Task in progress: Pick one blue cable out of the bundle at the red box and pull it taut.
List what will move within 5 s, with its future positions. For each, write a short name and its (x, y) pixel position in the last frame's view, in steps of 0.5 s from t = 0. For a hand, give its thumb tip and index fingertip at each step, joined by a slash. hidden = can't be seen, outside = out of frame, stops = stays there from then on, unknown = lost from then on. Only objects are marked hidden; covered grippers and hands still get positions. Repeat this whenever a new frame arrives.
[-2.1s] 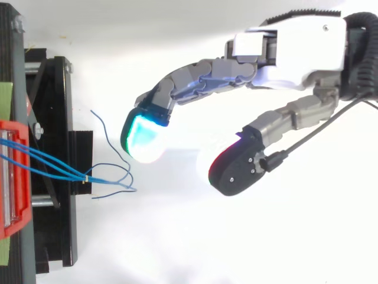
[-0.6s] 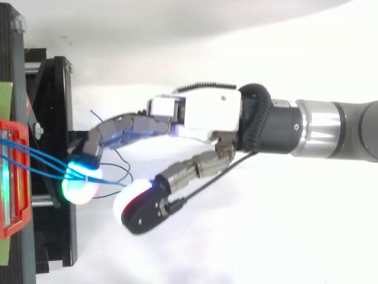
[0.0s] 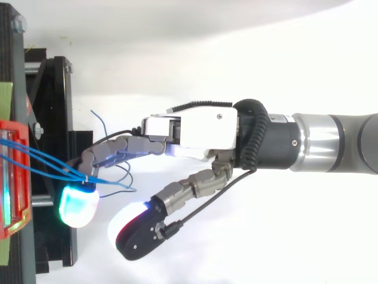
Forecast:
blue cable: (83, 173) (83, 173) (83, 173) (83, 173) (83, 173) (83, 173) (83, 171) (84, 166) (85, 162) (87, 159) (87, 167)
blue cable: (79, 177) (79, 177) (79, 177) (79, 177) (79, 178) (79, 179) (79, 177) (80, 172) (82, 168) (84, 165) (84, 172)
blue cable: (77, 179) (77, 179) (77, 179) (77, 179) (77, 181) (77, 182) (77, 180) (78, 176) (80, 174) (82, 171) (82, 179)
robot hand: (116, 248)/(76, 225) (115, 219)/(81, 196) (111, 214)/(82, 190) (104, 212)/(80, 188) (99, 214)/(78, 192) (91, 213)/(70, 197) (89, 205)/(72, 194) (86, 191)/(74, 186) (85, 185)/(75, 182) (86, 180)/(78, 179) (84, 188)/(76, 188)

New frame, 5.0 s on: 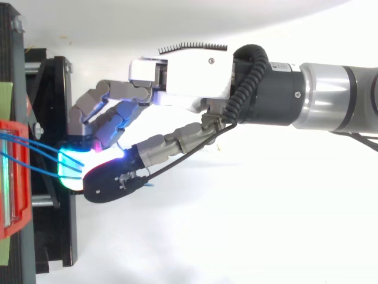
blue cable: (87, 167) (89, 169) (90, 172) (93, 177) (97, 179) (100, 179) (100, 178) (100, 178) (101, 177) stops
blue cable: (84, 172) (86, 175) (87, 177) (89, 182) (94, 186) (97, 185) (97, 183) (97, 184) (97, 183) stops
blue cable: (82, 179) (83, 180) (84, 183) (87, 188) (93, 192) (96, 192) (96, 190) stops
robot hand: (84, 188)/(76, 188) (84, 190)/(79, 191) (85, 193)/(79, 194) (85, 197)/(80, 200) (88, 199)/(84, 206) (92, 198)/(86, 207) (94, 199)/(86, 205) (103, 211)/(87, 206) (101, 209)/(87, 206) (111, 217)/(90, 205) (105, 209)/(91, 204)

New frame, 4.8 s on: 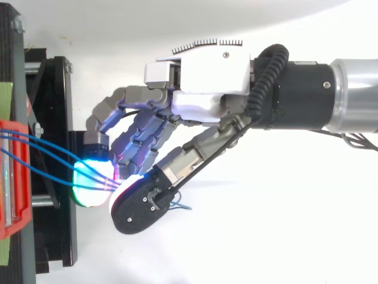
blue cable: (101, 175) (102, 174) (104, 165) (106, 159) (107, 153) (109, 148) stops
blue cable: (97, 181) (97, 180) (99, 172) (101, 166) (103, 161) (104, 158) (105, 166) (94, 181) (80, 198) stops
blue cable: (96, 189) (96, 188) (97, 179) (99, 174) (101, 170) (103, 166) (104, 170) (105, 172) stops
robot hand: (113, 219)/(90, 205) (93, 193)/(92, 204) (101, 193)/(95, 193) (102, 185)/(97, 187) (103, 178)/(99, 181) (106, 174)/(101, 176) (117, 186)/(103, 177) (123, 194)/(104, 177) (114, 185)/(103, 178) (105, 175)/(103, 178) (112, 185)/(103, 178)

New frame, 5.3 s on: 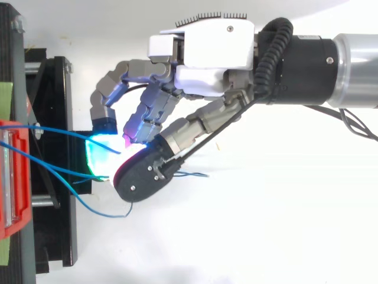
blue cable: (109, 149) (107, 145) (107, 143) (108, 143) (108, 143) (109, 141) (109, 141) (109, 139) (110, 137) (112, 139) (113, 140)
blue cable: (80, 199) (83, 199) (81, 196) (81, 193) (81, 194) (77, 193) (79, 194) (78, 194) (76, 197) (73, 209) (72, 211)
blue cable: (104, 177) (102, 178) (95, 180) (92, 180) (80, 186) (73, 187) (76, 187) (75, 188) (72, 193) (68, 203) (67, 204)
robot hand: (115, 189)/(103, 178) (97, 161)/(103, 178) (95, 159)/(104, 176) (97, 162)/(107, 174) (99, 163)/(108, 172) (103, 159)/(110, 164) (104, 158)/(110, 162) (106, 155)/(111, 159) (116, 152)/(118, 157) (134, 154)/(129, 159) (138, 154)/(132, 160)

